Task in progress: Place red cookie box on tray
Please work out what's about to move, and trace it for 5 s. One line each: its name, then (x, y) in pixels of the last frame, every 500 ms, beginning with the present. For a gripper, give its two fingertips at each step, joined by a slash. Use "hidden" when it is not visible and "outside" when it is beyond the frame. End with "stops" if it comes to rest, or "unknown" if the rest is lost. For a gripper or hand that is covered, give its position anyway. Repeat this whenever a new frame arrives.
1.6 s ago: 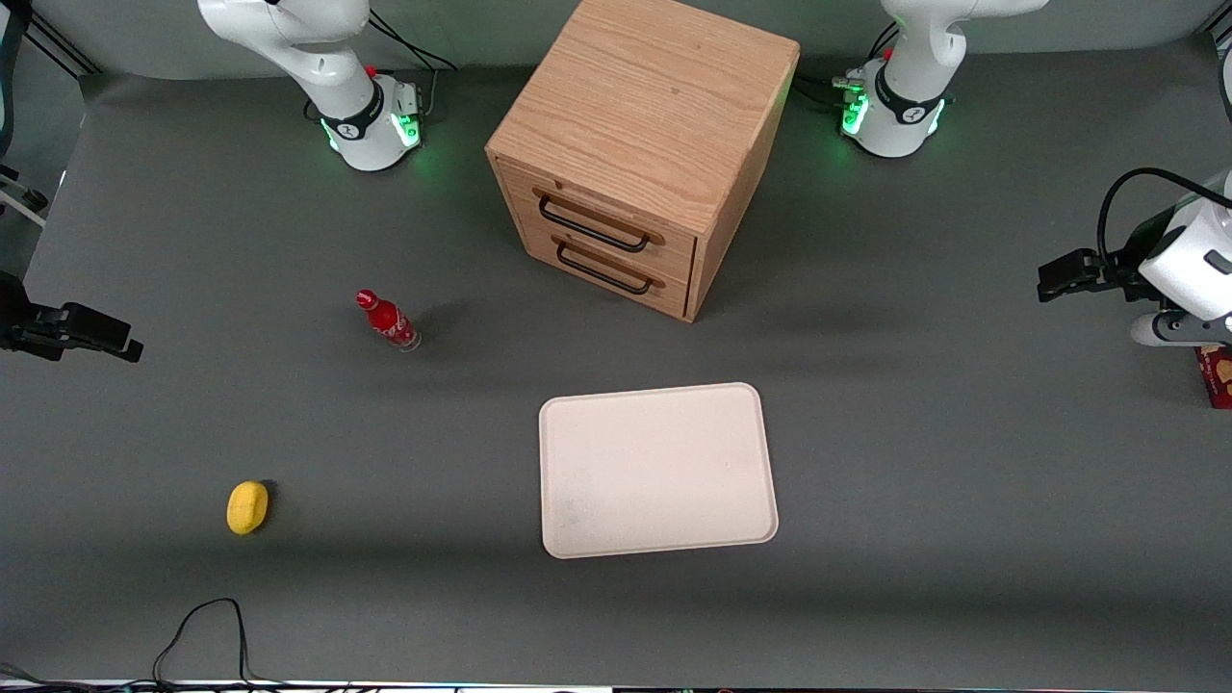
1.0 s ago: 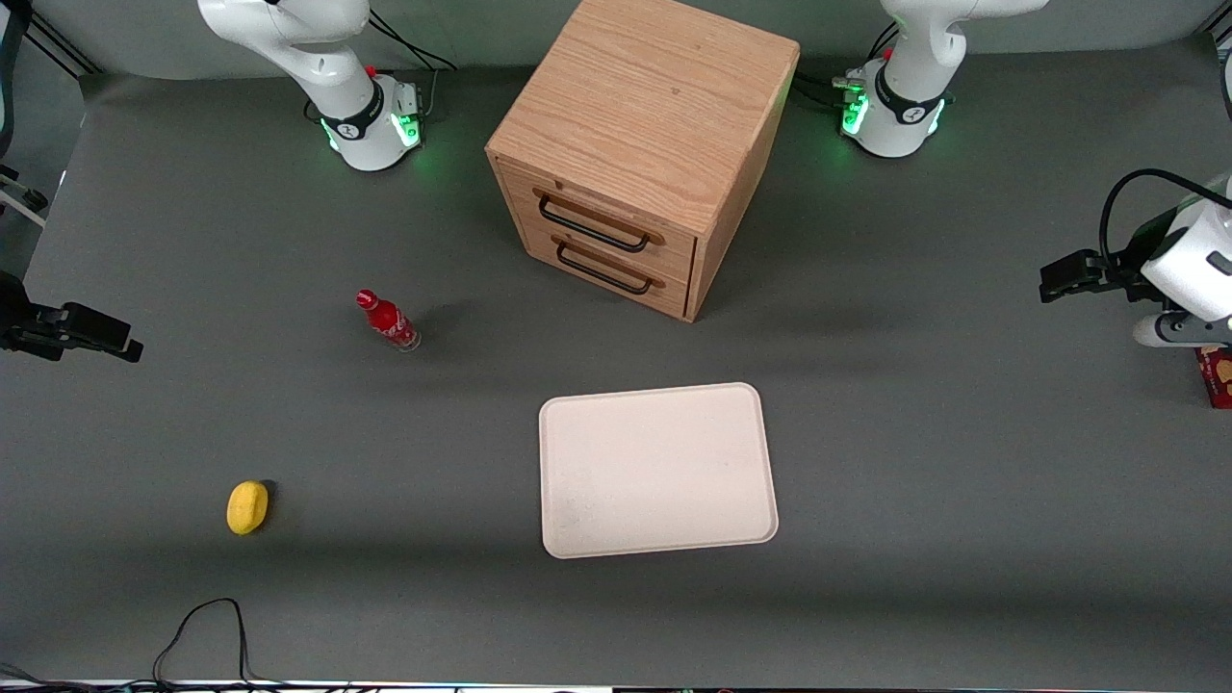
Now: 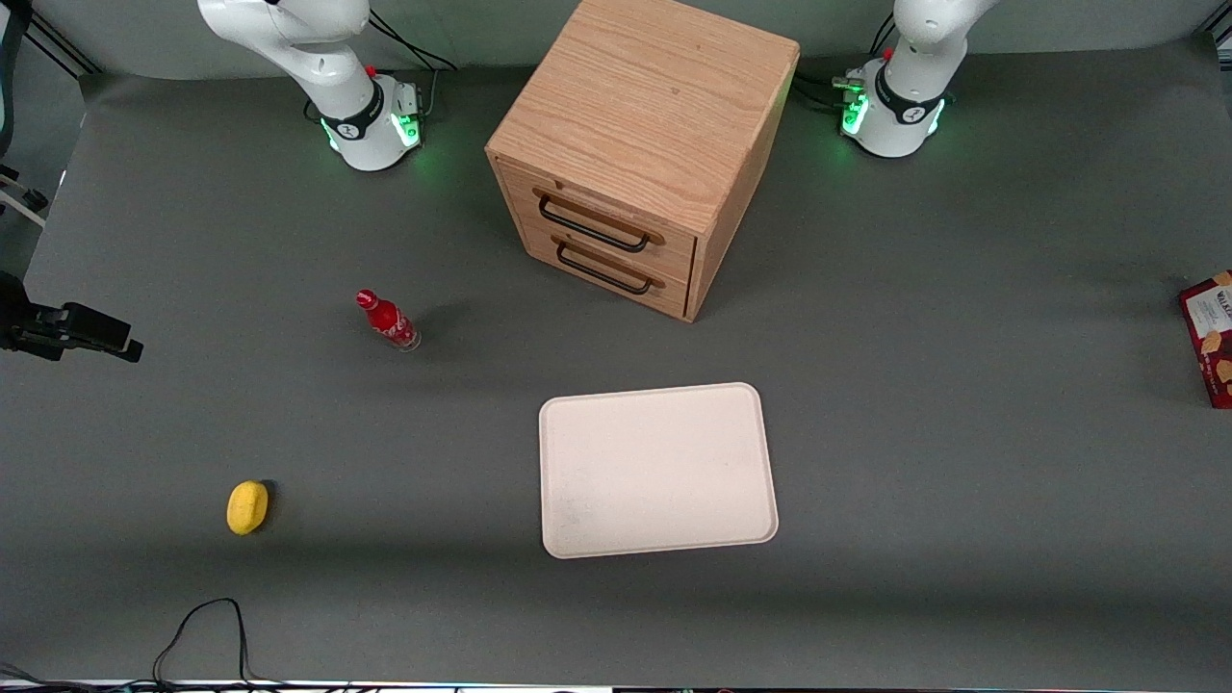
red cookie box: (1213, 341) (1213, 341) (1213, 341) (1213, 341) (1213, 341) (1213, 341) hidden hidden hidden hidden (1053, 381)
gripper: outside outside outside outside outside outside outside outside outside outside (1054, 384)/(1056, 384)

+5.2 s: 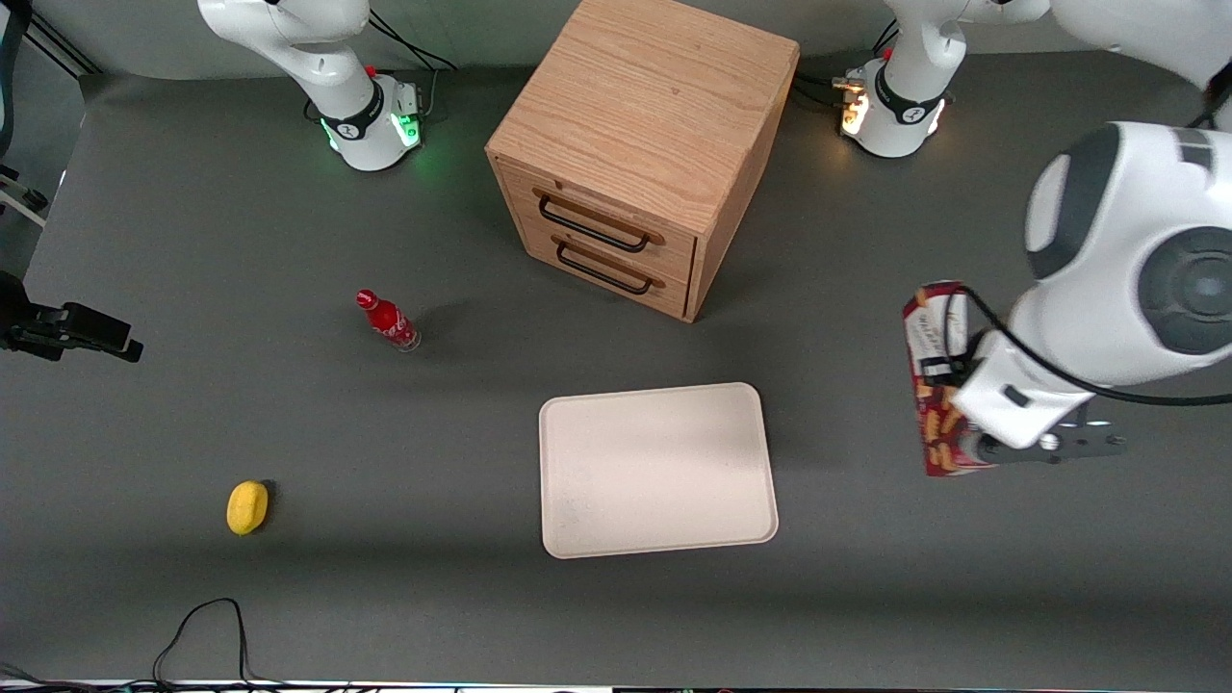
red cookie box: (949, 379) (829, 358) (783, 389) (749, 435) (743, 446) stops
gripper: (954, 379)/(956, 378) (832, 354)/(834, 354) (779, 391)/(782, 391) (747, 438)/(749, 438) (742, 448)/(744, 448) (736, 462)/(768, 459) (772, 397)/(840, 387) (916, 338)/(995, 323) (961, 340)/(1036, 329) (1032, 337)/(1109, 329) (1038, 329)/(1115, 321)

